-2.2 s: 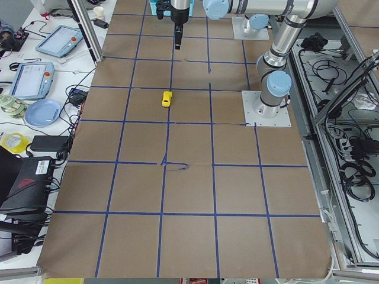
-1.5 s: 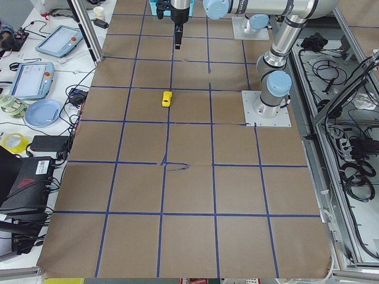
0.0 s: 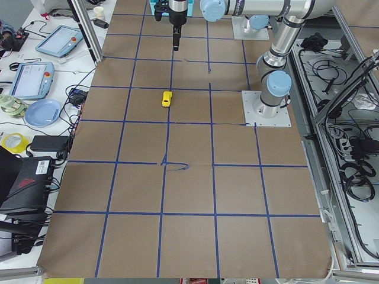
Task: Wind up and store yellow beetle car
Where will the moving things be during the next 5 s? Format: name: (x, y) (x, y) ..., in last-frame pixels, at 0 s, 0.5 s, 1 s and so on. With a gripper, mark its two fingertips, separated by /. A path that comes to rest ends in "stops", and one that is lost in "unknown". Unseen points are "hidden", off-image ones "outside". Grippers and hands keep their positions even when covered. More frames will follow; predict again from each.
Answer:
robot's left gripper: (176, 51)/(177, 38) (176, 51)/(178, 38) (176, 51)/(178, 39) (167, 56)/(175, 45) (163, 76)/(178, 71) (161, 88)/(177, 88) (159, 94)/(173, 95) (160, 97)/(174, 97) (162, 98)/(173, 98) (163, 100)/(170, 100) (162, 105)/(170, 105)

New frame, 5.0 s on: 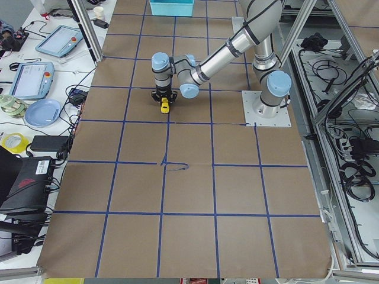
yellow beetle toy car: (165, 105) (165, 110) (165, 114) (166, 112) (167, 105) (168, 97) hidden hidden hidden hidden hidden
robot's left gripper: (162, 105)/(170, 105) (162, 111)/(170, 111) (162, 115)/(170, 115) (162, 117)/(170, 117) (161, 117)/(170, 117) (158, 116)/(171, 116) (157, 112)/(169, 112) (152, 84)/(164, 82) (154, 59)/(164, 54) (160, 54)/(166, 44) (173, 53)/(174, 42)

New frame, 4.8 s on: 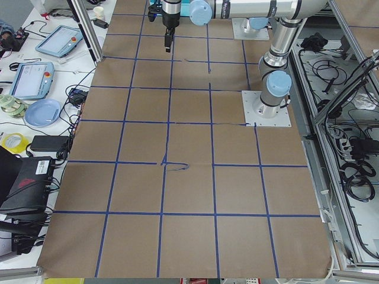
robot's left gripper: (169, 52)/(171, 42) (176, 52)/(175, 41) (175, 52)/(174, 40) (175, 49)/(174, 37) (175, 48)/(174, 36) (174, 46)/(174, 35) stops
robot's right gripper: outside outside (177, 4)/(166, 1) (179, 13)/(168, 11) (180, 19)/(170, 17) (181, 22)/(173, 21) (177, 18)/(172, 17) (171, 7)/(165, 6) outside outside (176, 2)/(171, 2)

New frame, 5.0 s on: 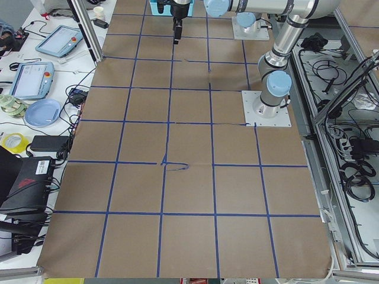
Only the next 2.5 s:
robot's right gripper: (176, 2)/(171, 1) outside outside outside outside outside

